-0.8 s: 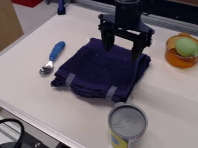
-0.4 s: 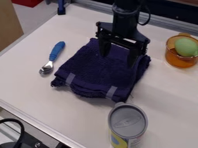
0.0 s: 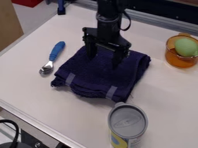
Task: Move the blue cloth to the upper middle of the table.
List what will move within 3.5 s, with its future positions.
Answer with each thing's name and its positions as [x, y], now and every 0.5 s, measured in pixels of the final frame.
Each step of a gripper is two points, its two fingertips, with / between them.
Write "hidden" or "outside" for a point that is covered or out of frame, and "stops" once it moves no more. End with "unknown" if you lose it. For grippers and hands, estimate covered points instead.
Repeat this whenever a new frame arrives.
dark blue folded cloth: [103, 70] [103, 69] [106, 66] [109, 62] [114, 56] [120, 45] stops
black robot gripper: [91, 59]/[115, 69] [90, 66]/[112, 75] [98, 65]/[114, 71] [106, 63]/[116, 68] [113, 58]/[119, 61] [120, 48]/[126, 50] [117, 44]/[128, 48] [108, 42]/[128, 48]

